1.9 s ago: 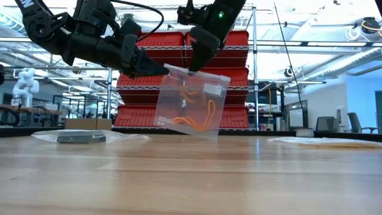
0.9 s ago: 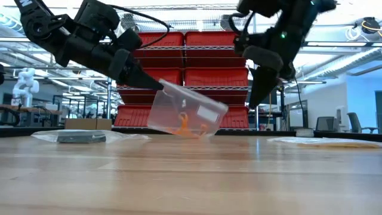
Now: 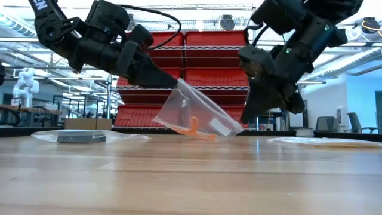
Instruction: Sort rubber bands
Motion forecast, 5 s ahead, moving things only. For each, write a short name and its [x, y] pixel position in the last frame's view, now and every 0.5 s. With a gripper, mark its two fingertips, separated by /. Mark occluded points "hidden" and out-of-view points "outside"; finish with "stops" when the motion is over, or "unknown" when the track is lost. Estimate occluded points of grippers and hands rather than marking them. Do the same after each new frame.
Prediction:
clear zip bag with orange rubber bands: [195, 115] [196, 138] [190, 137] [190, 137] [188, 137] [180, 136] [178, 137] [177, 137] [172, 137] [168, 137] [161, 136]
robot's left gripper: [177, 86]/[177, 84] [177, 80]/[176, 76] [175, 84]/[174, 80] stops
robot's right gripper: [241, 122]/[241, 122] [240, 142]/[240, 142] [232, 128]/[232, 128] [231, 117]/[231, 117] [220, 119]/[230, 126] [214, 127]/[216, 128] [212, 126]/[215, 128] [206, 127]/[215, 134] [205, 123]/[205, 123] [200, 122]/[210, 129] [198, 129]/[204, 134]

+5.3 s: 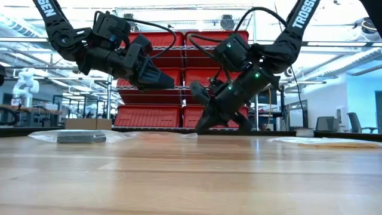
clear zip bag with orange rubber bands: [158, 136] [158, 136] [155, 136] [161, 128] [185, 108] [195, 100] [197, 100] [196, 100] [196, 99] [195, 100] [191, 102]
robot's left gripper: [173, 86]/[173, 82] [173, 86]/[174, 83] [173, 87]/[174, 83] [173, 88]/[173, 84] [174, 86]/[173, 83] [178, 72]/[174, 67] [181, 67]/[179, 63] [181, 63]/[181, 63] stops
robot's right gripper: [197, 128]/[197, 128] [199, 117]/[203, 120] [191, 127]/[201, 134] [187, 132]/[188, 133] [203, 86]/[203, 86] [206, 70]/[206, 70] [207, 71]/[207, 71] [207, 69]/[207, 69] [189, 44]/[193, 49] [185, 59]/[188, 62] [192, 67]/[193, 67]

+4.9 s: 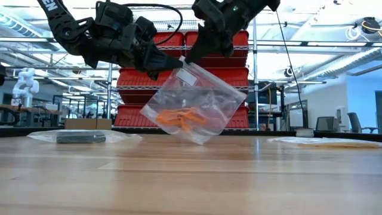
clear zip bag with orange rubber bands: [193, 101] [191, 102] [194, 102] [190, 107] [183, 119] [182, 139] [194, 139] [198, 139] stops
robot's left gripper: [182, 65]/[182, 65] [182, 65]/[182, 65] [182, 66]/[182, 66] [181, 69]/[181, 69] [182, 75]/[182, 71] [170, 81]/[169, 79] [151, 105]/[151, 105] [121, 127]/[121, 127] [119, 136]/[119, 136] [130, 131]/[130, 131] [116, 138]/[116, 138]
robot's right gripper: [187, 62]/[187, 63] [208, 78]/[208, 79] [234, 91]/[234, 91] [243, 94]/[243, 94] [242, 94]/[246, 95] [213, 132]/[213, 132] [234, 138]/[234, 138] [211, 124]/[211, 124] [203, 138]/[203, 138] [199, 137]/[199, 137] [198, 135]/[198, 135]

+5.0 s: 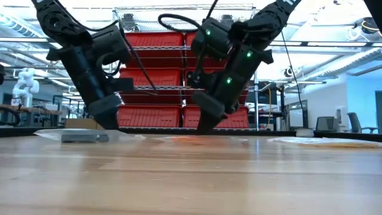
clear zip bag with tan rubber bands: [327, 142] [327, 142] [330, 142] [326, 142] [318, 143] [310, 143] stops
robot's left gripper: [117, 137]/[117, 137] [131, 130]/[131, 130] [142, 123]/[142, 123] [145, 120]/[145, 120] [150, 94]/[150, 93] [126, 64]/[126, 64] [114, 62]/[114, 62] [108, 58]/[107, 58] [102, 48]/[102, 48] [104, 61]/[104, 61] [103, 62]/[103, 62]
robot's right gripper: [197, 136]/[197, 136] [195, 128]/[195, 128] [288, 129]/[288, 129] [301, 147]/[301, 147] [274, 95]/[274, 95] [282, 129]/[282, 129] [285, 138]/[285, 138] [274, 94]/[274, 94] [278, 55]/[278, 55] [289, 65]/[289, 65] [287, 74]/[287, 74]

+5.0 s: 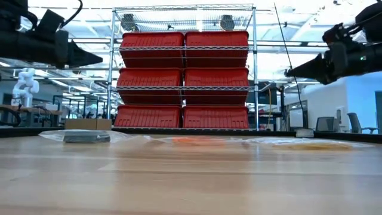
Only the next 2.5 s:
robot's right gripper: [287, 74]/[287, 74] [286, 84]/[286, 84] [287, 70]/[287, 70] [289, 62]/[289, 62] stops

